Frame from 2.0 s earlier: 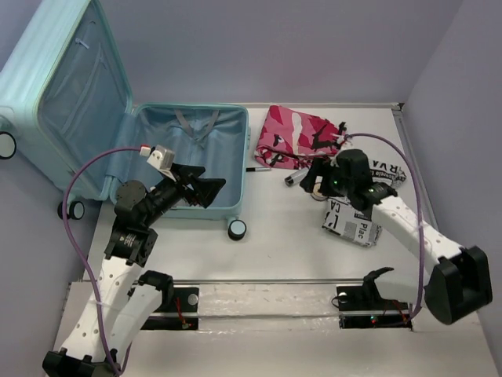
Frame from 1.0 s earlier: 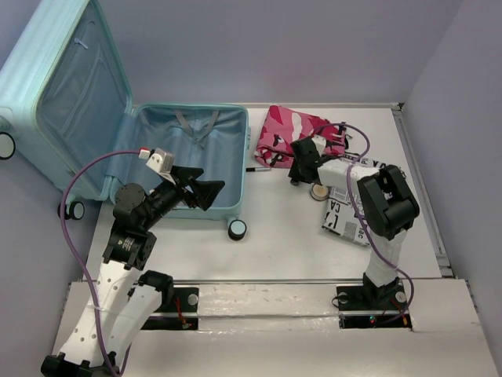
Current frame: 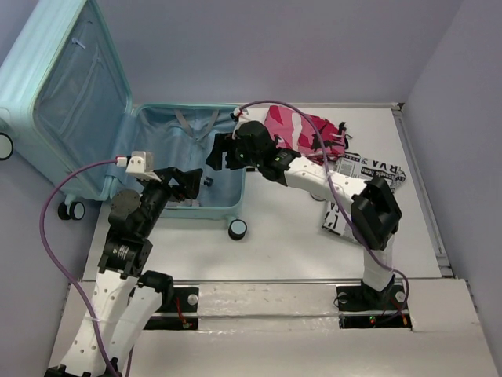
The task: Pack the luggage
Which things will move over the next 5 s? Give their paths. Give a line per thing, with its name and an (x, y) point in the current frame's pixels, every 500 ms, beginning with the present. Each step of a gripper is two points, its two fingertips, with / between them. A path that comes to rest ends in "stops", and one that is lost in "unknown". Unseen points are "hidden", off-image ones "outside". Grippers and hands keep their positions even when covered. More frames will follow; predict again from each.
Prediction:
small bottle with black cap: (201, 179) hidden hidden hidden hidden hidden (143, 196) stops
slim cosmetic pen with black cap: (258, 169) (258, 169) (258, 169) (259, 169) (261, 175) (271, 172) (236, 175) hidden (182, 183) stops
robot's left gripper: (176, 167)/(201, 168) (175, 167)/(201, 168) (177, 167)/(202, 169) (178, 167)/(203, 169) (179, 167)/(204, 169) (178, 167)/(203, 169) (177, 164)/(201, 166) (231, 172)/(252, 177) (299, 194)/(322, 205) (309, 186)/(330, 199) (307, 183)/(327, 194)
robot's right gripper: (208, 159)/(226, 157) (262, 146)/(269, 142) (258, 164)/(262, 161) (255, 170)/(261, 166) (253, 175)/(257, 171) (271, 182)/(272, 181) (231, 140)/(237, 138) (292, 137)/(307, 139) (350, 157)/(368, 165) (350, 162)/(368, 170) (348, 163)/(365, 171)

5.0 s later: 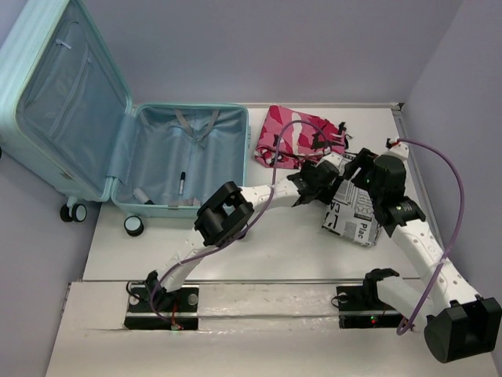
small green tube: hidden (327, 177) (327, 177) (327, 177) (325, 176) (234, 161) hidden (229, 167) stops
robot's left gripper: (307, 183)/(327, 194) (297, 187)/(313, 195) (220, 139)/(240, 137) (181, 168)/(205, 157) (205, 159)/(229, 153) (197, 155)/(220, 153) (250, 176)/(272, 180) (303, 203)/(324, 210) (317, 204)/(337, 209) (326, 205)/(343, 209) (329, 208)/(338, 209)
robot's right gripper: (348, 163)/(365, 171) (348, 169)/(358, 173) (330, 174)/(339, 177) (324, 172)/(332, 174) (326, 174)/(328, 175) (233, 151)/(240, 151) (307, 140)/(322, 147) (399, 189)/(413, 211) (380, 182)/(392, 200) (372, 181)/(379, 194) (366, 191)/(366, 194)

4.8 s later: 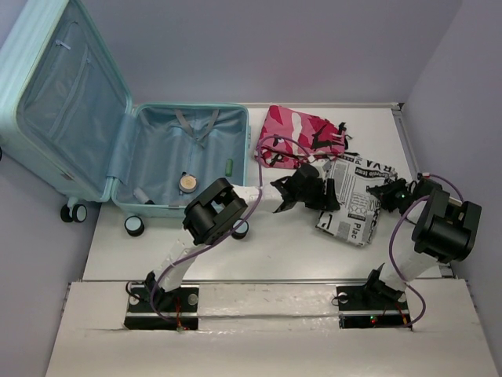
folded newspaper-print garment: (355, 198) (357, 197) (349, 177) (262, 147) (185, 160) (183, 164) stops
folded pink camouflage garment: (299, 140) (299, 140) (299, 140) (299, 140) (299, 140) (299, 140) (299, 140) (305, 146) (319, 162) stops
robot's left gripper: (327, 206)/(340, 208) (333, 212)/(336, 213) (340, 194)/(343, 194) (246, 144)/(249, 144) (146, 166)/(168, 151) (150, 151)/(174, 139) (169, 165)/(195, 163) (180, 164)/(205, 164) (214, 171)/(237, 174) (267, 171)/(293, 176) (278, 159)/(302, 164)
robot's right gripper: (368, 190)/(369, 193) (366, 190)/(367, 193) (366, 163)/(367, 165) (272, 116)/(274, 117) (202, 129)/(219, 133) (232, 124)/(247, 124) (269, 134)/(281, 133) (274, 156)/(274, 156) (332, 186)/(348, 191) (347, 172)/(366, 186) (338, 158)/(353, 171)

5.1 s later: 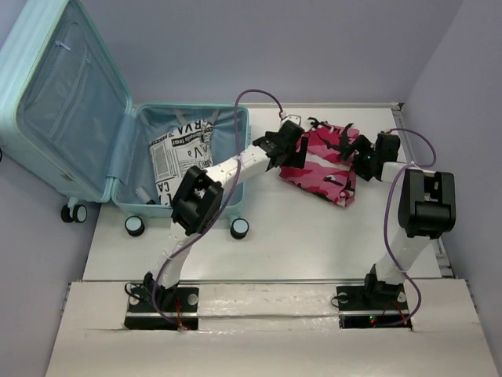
light blue suitcase: (118, 126) (118, 126) (118, 126) (118, 126) (118, 126) (118, 126) (118, 126) (118, 126) (118, 126) (121, 125) (153, 138)
folded pink camouflage garment: (322, 163) (322, 161) (323, 162) (325, 157) (264, 118) (195, 158) (197, 159) (197, 159) (197, 159) (197, 159) hidden
robot's left gripper: (276, 159)/(299, 163) (286, 169)/(307, 171) (299, 175)/(302, 175) (301, 168)/(304, 167) (255, 126)/(258, 125) (126, 159)/(149, 143) (104, 158)/(130, 141) (67, 187)/(89, 169) (55, 173)/(68, 163) (59, 158)/(60, 158) (147, 169)/(165, 170)
robot's right gripper: (338, 157)/(352, 170) (339, 157)/(348, 166) (337, 159)/(338, 161) (335, 147)/(336, 149) (296, 105)/(298, 106) (204, 130)/(219, 135) (222, 126)/(241, 126) (237, 144)/(252, 138) (239, 160)/(253, 154) (246, 171)/(260, 165) (252, 165)/(269, 162)

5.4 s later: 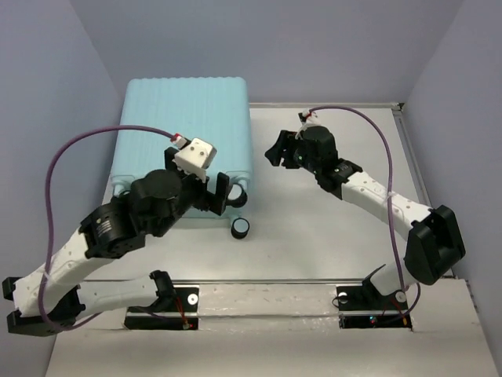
light blue suitcase: (185, 151) (185, 151) (185, 151) (186, 151) (205, 150) (239, 148) (252, 148) (252, 148) (252, 148) (251, 147) (257, 149)
robot's left gripper: (200, 168)/(231, 185) (164, 100)/(164, 100) (96, 121)/(96, 121) (108, 145)/(108, 145) (128, 166)/(128, 166) (191, 184)/(191, 184) (166, 114)/(166, 114) (178, 71)/(178, 71) (165, 79)/(165, 79) (188, 104)/(188, 104) (184, 158)/(184, 158)
robot's right gripper: (267, 152)/(281, 153) (279, 152)/(279, 152) (278, 159)/(278, 159) (283, 154)/(283, 154) (283, 139)/(283, 139) (306, 116)/(306, 116) (330, 92)/(331, 92) (310, 171)/(310, 171) (312, 193)/(312, 193) (313, 177)/(313, 177) (312, 139)/(312, 139)

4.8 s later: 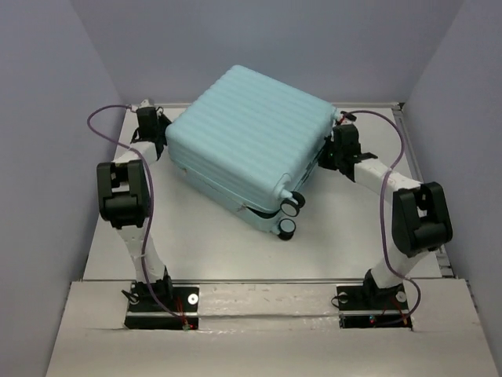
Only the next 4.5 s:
light blue suitcase: (251, 147) (264, 151) (260, 155) (260, 155) (259, 154) (258, 152) (256, 148) (254, 148) stops
robot's left gripper: (184, 132)/(184, 132) (204, 185)/(204, 185) (219, 202)/(219, 202) (205, 89)/(205, 89) (193, 84)/(193, 84) (200, 114)/(200, 114) (189, 143)/(189, 143) (155, 115)/(173, 99) (232, 156)/(232, 156) (256, 225)/(256, 225)
robot's right gripper: (316, 161)/(316, 161) (306, 113)/(314, 115) (289, 87)/(304, 92) (337, 148)/(337, 148) (323, 196)/(323, 196) (318, 190)/(318, 190) (321, 156)/(323, 157) (319, 152)/(323, 153) (315, 185)/(315, 185) (311, 193)/(314, 192)

